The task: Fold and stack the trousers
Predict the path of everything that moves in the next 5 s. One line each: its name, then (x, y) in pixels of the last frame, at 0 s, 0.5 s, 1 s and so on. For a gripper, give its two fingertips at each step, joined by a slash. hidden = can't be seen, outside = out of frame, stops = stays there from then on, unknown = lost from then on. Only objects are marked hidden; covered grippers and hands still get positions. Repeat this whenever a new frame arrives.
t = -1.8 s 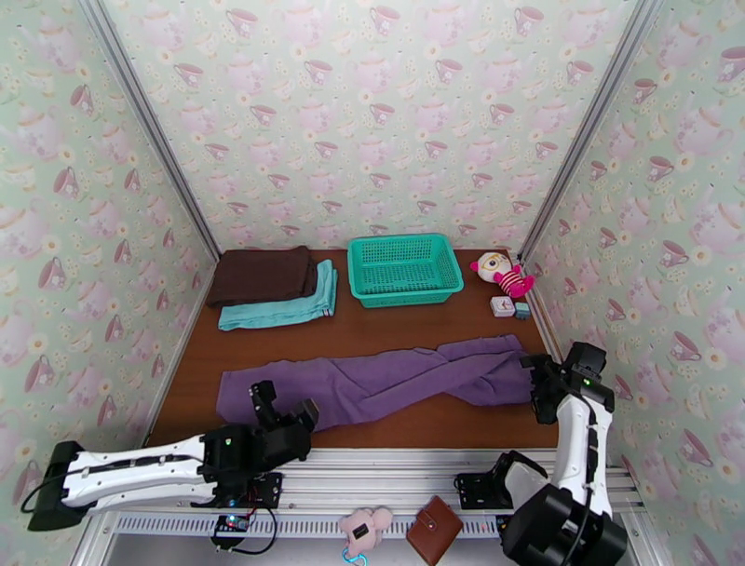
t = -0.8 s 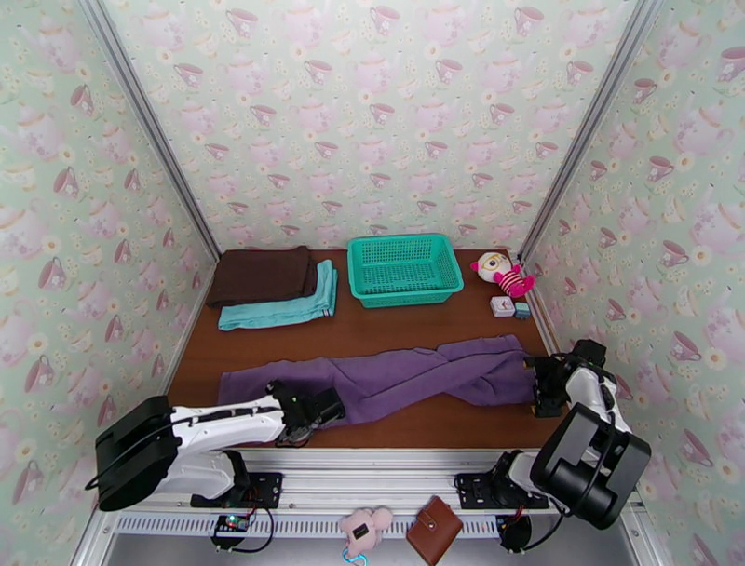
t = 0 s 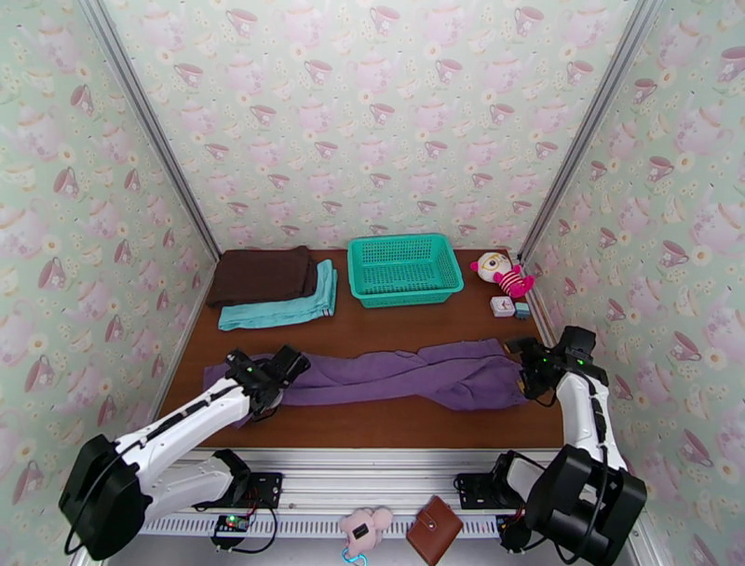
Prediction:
purple trousers: (378, 377) (382, 374) (382, 373) (381, 373) (379, 375) (378, 377) (376, 368) (377, 326) (378, 339) (395, 352) (391, 353)
left gripper: (306, 370)/(292, 355) (304, 360)/(290, 348) (301, 359)/(289, 349) (299, 360)/(289, 353) (296, 368)/(288, 363) (293, 377)/(287, 374) (291, 368)/(286, 366) (284, 313)/(279, 311) (255, 350)/(250, 346) (259, 371)/(255, 366) (265, 368)/(262, 363)
right gripper: (505, 346)/(520, 386) (490, 339)/(503, 366) (487, 343)/(494, 362) (484, 347)/(487, 361) (478, 352)/(480, 364) (472, 358)/(474, 368) (467, 345)/(470, 352) (473, 287)/(476, 293) (490, 345)/(493, 350) (498, 366)/(500, 371) (512, 341)/(515, 345)

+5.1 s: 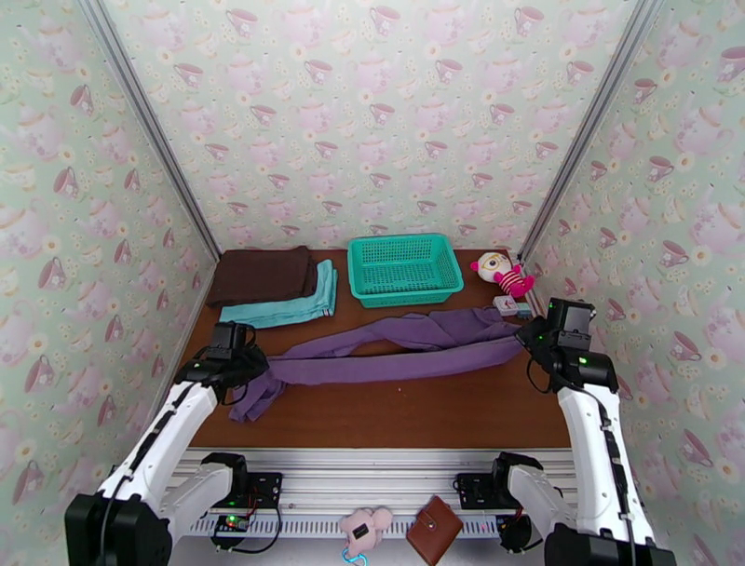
purple trousers: (389, 353) (387, 357) (387, 357) (368, 333) (377, 324) (394, 353) (405, 367) (405, 388) (401, 384) (397, 381) (395, 378)
left gripper: (267, 366)/(263, 361) (280, 374)/(275, 368) (304, 387)/(299, 382) (270, 330)/(267, 325) (243, 325)/(239, 320) (240, 392)/(237, 387) (243, 391)/(237, 382) (257, 373)/(244, 358) (282, 346)/(273, 335) (307, 319)/(301, 313) (320, 293)/(317, 289)
right gripper: (516, 333)/(518, 338) (513, 332)/(515, 337) (510, 330)/(513, 335) (502, 287)/(504, 292) (500, 293)/(502, 298) (497, 369)/(500, 374) (503, 378)/(507, 385) (512, 363)/(520, 380) (483, 354)/(489, 367) (453, 345)/(458, 354) (435, 339)/(439, 346)

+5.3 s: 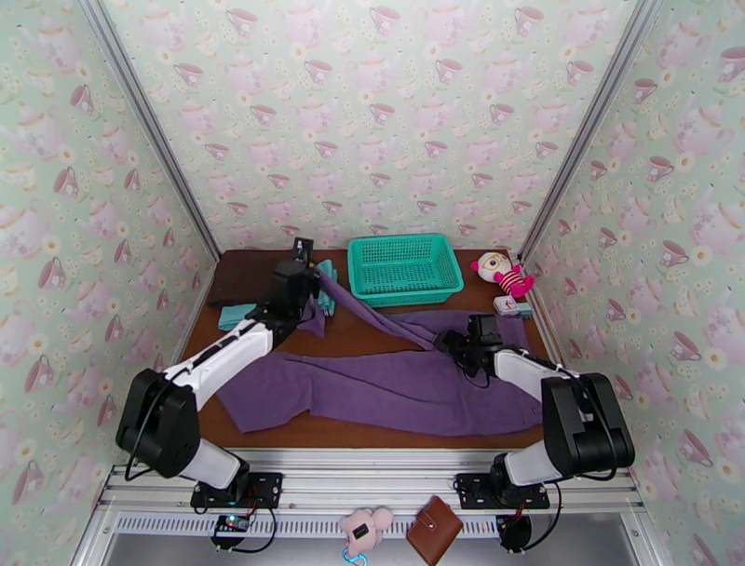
purple trousers: (395, 376) (404, 374) (414, 372) (421, 370) (420, 370) (420, 370) (420, 370) (420, 370) (420, 370) (418, 370) (402, 372)
left gripper: (319, 277)/(315, 274) (330, 305)/(324, 299) (341, 333)/(333, 324) (347, 352)/(338, 339) (318, 366)/(310, 352) (318, 372)/(309, 360) (362, 387)/(353, 377) (319, 382)/(311, 368) (324, 382)/(318, 375) (292, 348)/(289, 342) (252, 357)/(247, 354)
right gripper: (435, 340)/(439, 347) (438, 328)/(439, 337) (441, 315)/(439, 326) (443, 307)/(440, 320) (439, 312)/(435, 325) (438, 314)/(434, 327) (438, 316)/(434, 328) (433, 316)/(430, 328) (433, 316)/(430, 328) (433, 316)/(430, 328) (427, 317)/(424, 329)

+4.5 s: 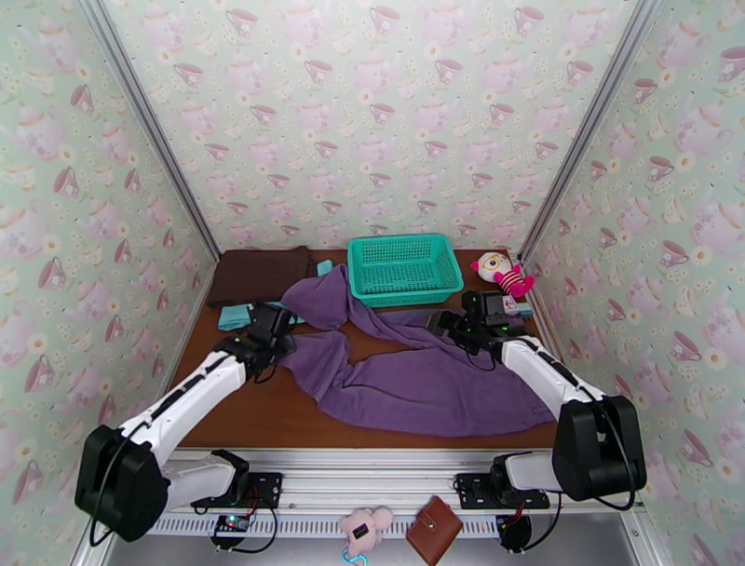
purple trousers: (418, 370) (402, 372) (385, 374) (375, 375) (372, 375) stops
left gripper: (292, 348)/(289, 342) (252, 357)/(247, 354) (220, 360)/(213, 359) (258, 344)/(247, 343) (317, 330)/(303, 328) (341, 328)/(327, 328) (327, 331)/(315, 332) (260, 341)/(255, 337) (254, 337)/(246, 332) (253, 326)/(240, 323) (240, 337)/(221, 344)
right gripper: (433, 316)/(430, 328) (427, 317)/(424, 329) (421, 319)/(419, 331) (412, 335)/(410, 346) (406, 352)/(404, 364) (413, 347)/(410, 361) (420, 324)/(417, 337) (427, 328)/(424, 338) (424, 324)/(421, 335) (421, 321)/(418, 332) (418, 322)/(416, 332)

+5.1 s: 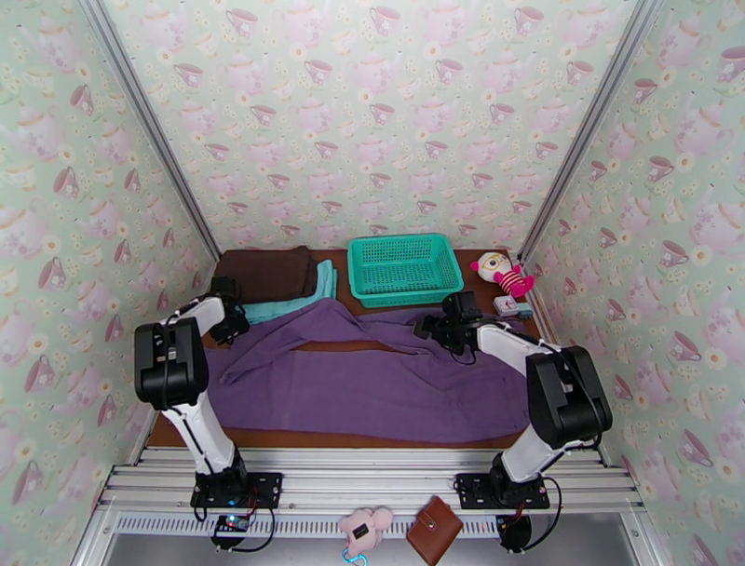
left gripper: (239, 334)/(220, 341) (236, 333)/(228, 338) (243, 296)/(240, 292) (237, 217)/(234, 212) (213, 341)/(209, 338) (220, 339)/(214, 330) (286, 346)/(278, 333) (299, 388)/(292, 377) (282, 390)/(275, 379) (242, 317)/(232, 312) (235, 318)/(225, 318)
right gripper: (418, 323)/(416, 333) (418, 323)/(416, 333) (421, 321)/(419, 332) (428, 321)/(426, 331) (428, 324)/(426, 333) (436, 333)/(433, 344) (404, 362)/(402, 376) (420, 380)/(418, 395) (427, 371)/(424, 386) (398, 319)/(397, 334) (404, 319)/(402, 333)

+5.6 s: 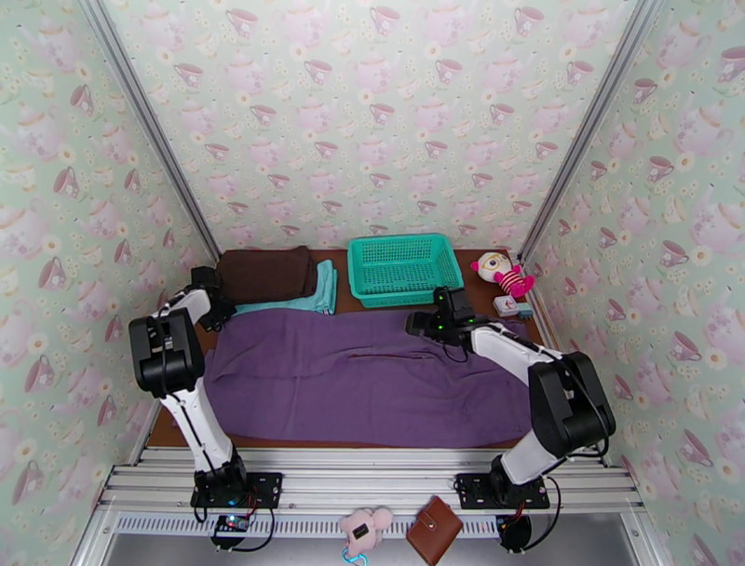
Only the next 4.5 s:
purple trousers: (361, 381) (360, 380) (358, 380) (356, 380) (356, 380) (356, 380) (356, 380) (361, 369) (362, 358) (363, 373)
left gripper: (227, 319)/(218, 325) (219, 310)/(214, 309) (222, 306)/(218, 302) (229, 305)/(226, 302) (232, 305)/(228, 302) (231, 305)/(227, 302) (228, 306)/(225, 303) (211, 298)/(207, 295) (193, 288)/(190, 284) (192, 330)/(189, 327)
right gripper: (411, 318)/(409, 332) (423, 326)/(420, 338) (457, 315)/(459, 323) (490, 314)/(499, 325) (498, 318)/(510, 334) (502, 322)/(511, 332) (509, 326)/(513, 331) (519, 304)/(521, 309) (527, 298)/(530, 303) (529, 308)/(532, 313)

